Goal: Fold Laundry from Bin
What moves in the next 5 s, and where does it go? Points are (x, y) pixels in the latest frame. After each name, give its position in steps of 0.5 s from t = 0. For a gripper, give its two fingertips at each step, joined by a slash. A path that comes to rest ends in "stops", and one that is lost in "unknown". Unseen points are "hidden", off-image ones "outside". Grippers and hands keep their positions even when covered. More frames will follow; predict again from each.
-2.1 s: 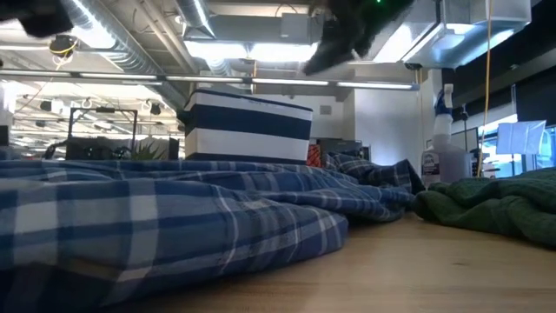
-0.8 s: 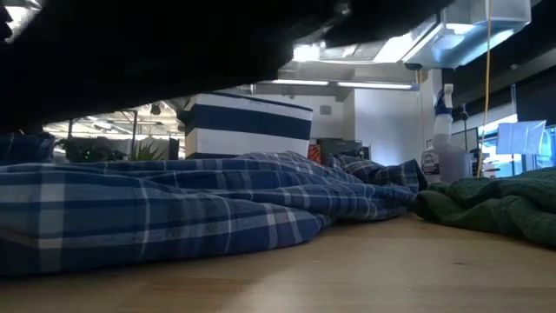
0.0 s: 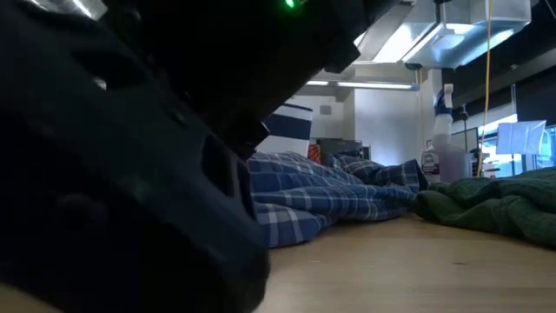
blue plaid garment: (182, 209) (182, 174) (178, 157) (178, 162) (180, 165) (181, 169) (182, 172) (182, 172) (182, 176) stops
robot's left gripper: (41, 163)/(41, 163) (20, 128)/(20, 128) outside outside outside outside outside outside (18, 170)/outside (33, 160)/outside outside
robot's right gripper: (25, 214)/(65, 184) (114, 115)/(114, 114) (169, 77)/(169, 77) (168, 102)/(168, 102) (169, 125)/(169, 125) (166, 130)/(166, 130) (166, 130)/(166, 130) (166, 130)/(166, 130) (166, 130)/(166, 130) (164, 132)/(164, 132) (169, 156)/(169, 156)

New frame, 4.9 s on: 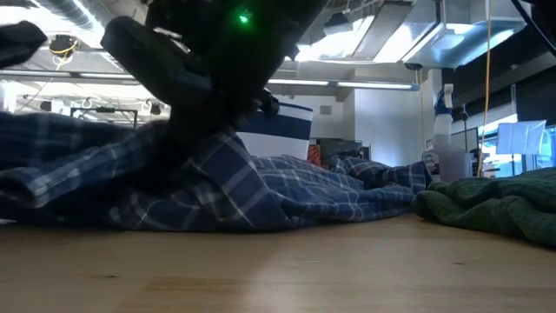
blue plaid garment: (182, 177) (175, 181) (169, 176) (169, 145) (169, 153) (169, 168) (168, 176) (166, 176) (203, 137) (245, 132) (272, 145)
robot's left gripper: (2, 163)/(0, 164) outside outside outside outside outside outside outside outside outside outside
robot's right gripper: (166, 147)/(166, 147) outside/(9, 51) outside (280, 24)/(293, 19) (270, 4)/(271, 4) outside (161, 23)/(161, 24) (283, 153)/(284, 153) (277, 168)/(277, 168) (304, 66)/(304, 66) (350, 48)/(350, 48)

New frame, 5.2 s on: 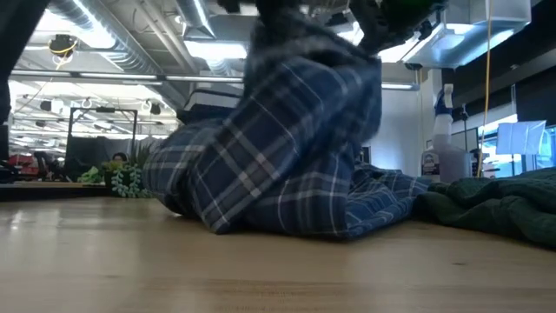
blue plaid garment: (282, 152) (291, 180) (290, 183) stops
robot's left gripper: (298, 41)/(298, 41) (326, 102)/(320, 105) (290, 79)/(281, 78) (250, 95)/(247, 95) (217, 150)/(216, 150) (202, 154)/(201, 154) (157, 159)/(156, 159) (160, 160)/(147, 155) (166, 177)/(150, 167) (176, 187)/(162, 177) (186, 181)/(175, 171)
robot's right gripper: (354, 50)/(354, 50) (368, 52)/(368, 52) (367, 57)/(367, 57) (325, 111)/(326, 111) (314, 160)/(314, 160) (373, 132)/(373, 132) (306, 66)/(306, 66) (261, 67)/(265, 74) (226, 105)/(229, 107) (235, 145)/(236, 143) (246, 155)/(246, 153)

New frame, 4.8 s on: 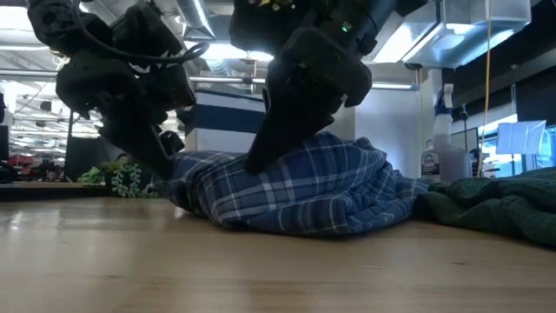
blue plaid garment: (291, 184) (294, 185) (300, 178) (294, 156) (282, 165) (281, 167) (281, 171) (284, 174) (285, 174) (286, 174) (293, 170)
robot's left gripper: (182, 183)/(169, 173) (189, 179)/(182, 174) (190, 167)/(190, 167) (199, 117)/(198, 117) (180, 106)/(174, 101) (182, 113)/(172, 110) (204, 155)/(197, 156) (211, 156)/(206, 157) (213, 155)/(208, 155) (214, 154)/(209, 154) (219, 149)/(214, 149)
robot's right gripper: (245, 155)/(247, 152) (247, 154)/(247, 154) (321, 143)/(321, 143) (303, 111)/(303, 111) (291, 114)/(291, 114) (285, 114)/(285, 114) (276, 110)/(273, 110) (213, 79)/(215, 86) (210, 151)/(216, 150) (219, 161)/(224, 160) (223, 158)/(222, 158)

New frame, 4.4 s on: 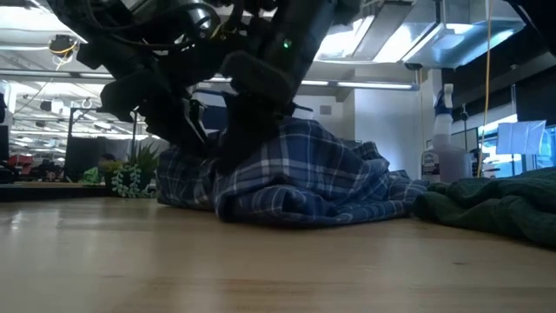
blue plaid garment: (285, 175) (292, 170) (298, 166) (300, 167) (295, 176) (295, 176) (293, 175) (287, 174) (286, 173) (284, 174) (292, 175)
robot's left gripper: (213, 155)/(208, 155) (219, 149)/(214, 149) (220, 151)/(216, 152) (220, 117)/(217, 117) (214, 99)/(208, 97) (220, 79)/(209, 77) (232, 118)/(222, 119) (234, 120)/(225, 121) (224, 112)/(211, 113) (190, 164)/(169, 170) (205, 202)/(193, 210)
robot's right gripper: (220, 158)/(226, 158) (218, 158)/(218, 158) (304, 161)/(303, 161) (264, 90)/(263, 91) (266, 41)/(268, 49) (320, 53)/(335, 86) (318, 196)/(345, 210) (261, 158)/(302, 179) (295, 173)/(300, 175) (290, 172)/(291, 173) (334, 183)/(334, 183)

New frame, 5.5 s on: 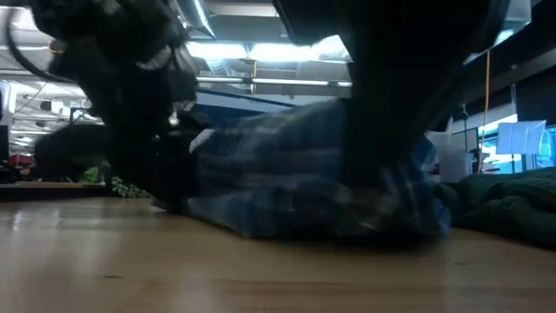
blue plaid garment: (308, 176) (302, 185) (297, 193) (289, 195) (235, 200) (172, 197) (174, 193) (167, 194) (158, 195) stops
robot's left gripper: (193, 198)/(178, 205) (126, 119)/(103, 119) (194, 63)/(177, 61) (230, 121)/(215, 121) (137, 232)/(115, 235) outside (88, 42)/(83, 40) (121, 156)/(118, 155) (27, 226)/(22, 226) outside outside
robot's right gripper: (350, 148)/(352, 155) outside/(312, 88) (318, 21)/(330, 38) (348, 130)/(348, 129) (348, 192)/(348, 192) (280, 172)/(280, 172) (252, 99)/(252, 100) (291, 154)/(292, 154) (297, 189)/(300, 188) (366, 199)/(366, 198) (359, 145)/(359, 145)

